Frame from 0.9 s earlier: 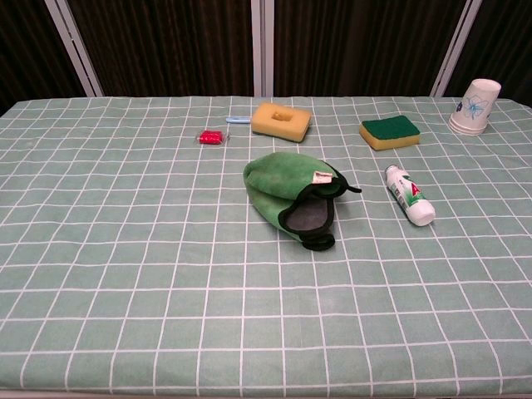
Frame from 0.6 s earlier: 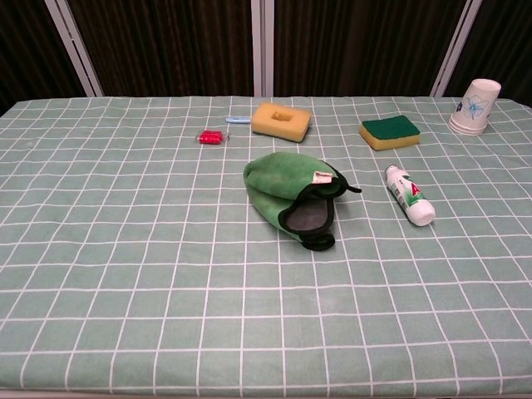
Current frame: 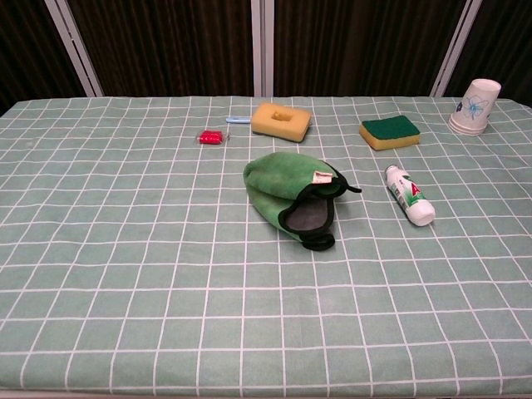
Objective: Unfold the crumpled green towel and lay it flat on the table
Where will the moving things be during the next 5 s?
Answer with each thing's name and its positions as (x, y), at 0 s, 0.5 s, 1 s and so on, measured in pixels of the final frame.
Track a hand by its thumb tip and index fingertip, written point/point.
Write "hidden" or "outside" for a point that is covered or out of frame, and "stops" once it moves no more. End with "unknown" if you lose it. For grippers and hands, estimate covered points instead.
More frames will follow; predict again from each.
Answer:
green towel with black trim: (295, 195) (295, 195) (295, 195) (294, 192) (302, 163) (299, 127) (258, 131) (223, 138) (193, 125) stops
left hand: outside outside outside outside outside outside (96, 114)/(99, 106) (114, 120)/(114, 114) (144, 126)/(141, 122) (153, 172)/(145, 145) (158, 180)/(147, 155)
right hand: outside (346, 186)/(325, 146) (327, 192)/(310, 156) (317, 162)/(311, 145) (310, 83)/(303, 69) (282, 7)/(272, 1) (231, 16)/(222, 5) (182, 24)/(174, 13) (165, 5)/(156, 0) (158, 3)/(150, 0) (161, 2)/(153, 0)

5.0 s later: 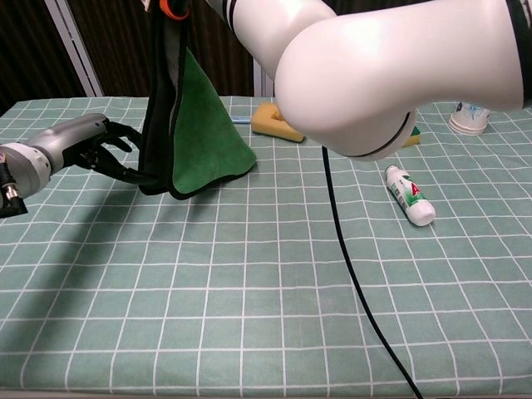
green towel with black trim: (190, 123) (191, 129) (190, 121) (204, 90) (188, 85) (180, 127) (182, 185) (194, 210) (198, 230) stops
left hand: (158, 180)/(147, 155) (136, 176)/(131, 165) (117, 139)/(106, 127) (88, 61)/(80, 46) (72, 54)/(60, 41) (65, 109)/(48, 99) (70, 191)/(57, 181) (78, 251)/(107, 193) (93, 245)/(116, 176) outside outside
right hand: (161, 2)/(153, 0) (176, 17)/(168, 6) (204, 20)/(196, 6) (253, 0)/(242, 0) (246, 14)/(235, 1) (248, 81)/(239, 60) (260, 169)/(252, 147) (275, 229)/(264, 211) (301, 271)/(250, 213) (392, 217)/(350, 149) (456, 171)/(427, 102)

